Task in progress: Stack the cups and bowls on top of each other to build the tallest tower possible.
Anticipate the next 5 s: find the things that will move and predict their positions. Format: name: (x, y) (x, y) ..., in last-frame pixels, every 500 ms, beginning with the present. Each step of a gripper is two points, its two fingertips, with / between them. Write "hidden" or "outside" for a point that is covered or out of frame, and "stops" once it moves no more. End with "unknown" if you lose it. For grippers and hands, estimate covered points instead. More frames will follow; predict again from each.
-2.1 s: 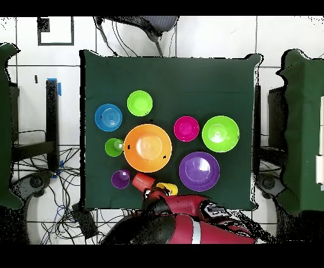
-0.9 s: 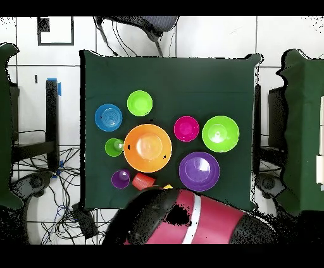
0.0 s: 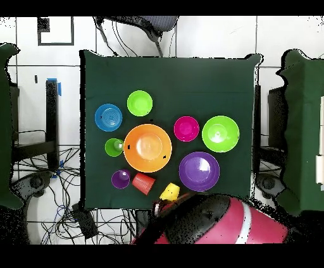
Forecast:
yellow cup: (170, 193) (170, 190) (170, 189) (171, 188) (175, 187) (181, 189) (183, 189) (183, 190) (180, 188) stops
robot gripper: (166, 199)/(164, 198) (165, 193)/(164, 193) (164, 187)/(164, 190) (168, 185)/(166, 188) (179, 184)/(176, 186) (186, 186)/(183, 187) (189, 187)/(185, 188) (188, 186)/(184, 188) (180, 184)/(177, 186) (175, 184)/(173, 186) (177, 186)/(174, 187)

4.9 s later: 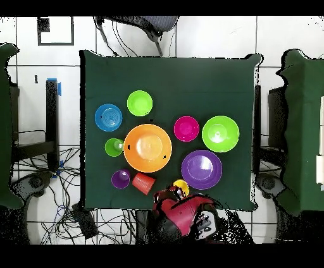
robot gripper: (177, 186)/(174, 187) (178, 188)/(174, 188) (176, 188)/(171, 187) (171, 191)/(167, 189) (166, 196)/(162, 194) (164, 200)/(160, 197) (162, 202)/(157, 199) (161, 203)/(156, 203) (161, 202)/(156, 205) (159, 202)/(155, 205) (157, 200)/(153, 203)

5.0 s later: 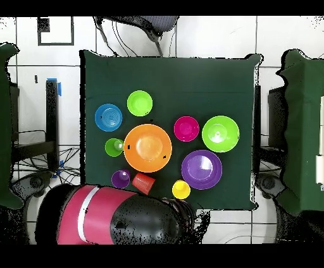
robot gripper: (157, 200)/(153, 203) (157, 197)/(152, 201) (156, 194)/(152, 199) (156, 193)/(152, 197) (156, 192)/(151, 196) (155, 191)/(150, 195) (152, 190)/(147, 194) (148, 192)/(143, 195) (144, 193)/(139, 196) (145, 193)/(140, 196) (147, 190)/(142, 194)

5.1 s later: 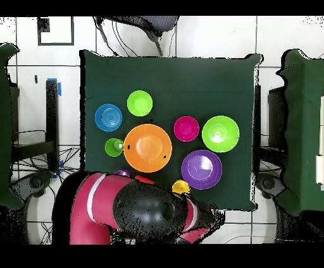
red cup: (143, 185) (143, 185) (143, 185) hidden hidden (141, 186) (140, 186) (139, 185) (136, 180) (135, 181) (144, 185)
purple cup: (121, 179) (121, 179) (121, 179) hidden (121, 179) (121, 179) (120, 179) (119, 178) (116, 173) (120, 173) (120, 173)
robot gripper: (147, 190)/(143, 193) (148, 190)/(144, 193) (148, 190)/(144, 193) (148, 189)/(144, 192) (146, 188)/(142, 192) (143, 188)/(139, 191) (141, 186)/(138, 190) (138, 184)/(137, 187) (132, 180)/(131, 183) (131, 186)/(130, 189) (142, 196)/(140, 198)

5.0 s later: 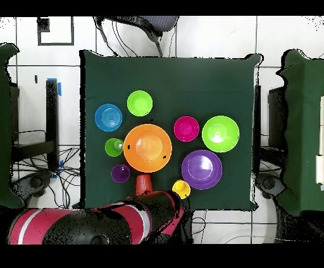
red cup: (144, 185) (147, 185) (146, 180) (148, 167) (148, 166) (148, 166) (148, 166) (149, 166) (150, 163) (153, 163) (155, 162)
large orange bowl: (148, 148) (148, 148) (148, 148) (148, 136) (149, 134) (149, 134) (149, 134) (149, 133) stops
robot gripper: (142, 196)/(140, 198) (148, 193)/(145, 194) (149, 180)/(146, 182) (148, 166)/(145, 168) (147, 162)/(145, 164) (149, 167)/(147, 168) (152, 167)/(149, 168) (151, 163)/(148, 164) (150, 158)/(147, 160) (153, 158)/(150, 160) (154, 157)/(151, 159)

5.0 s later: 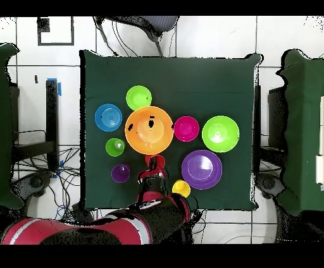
robot gripper: (154, 157)/(151, 159) (153, 156)/(150, 157) (150, 155)/(147, 156) (147, 156)/(144, 157) (145, 162)/(141, 163) (149, 174)/(144, 175) (152, 182)/(147, 183) (156, 188)/(151, 189) (157, 188)/(152, 189) (157, 184)/(152, 185) (155, 176)/(152, 176)

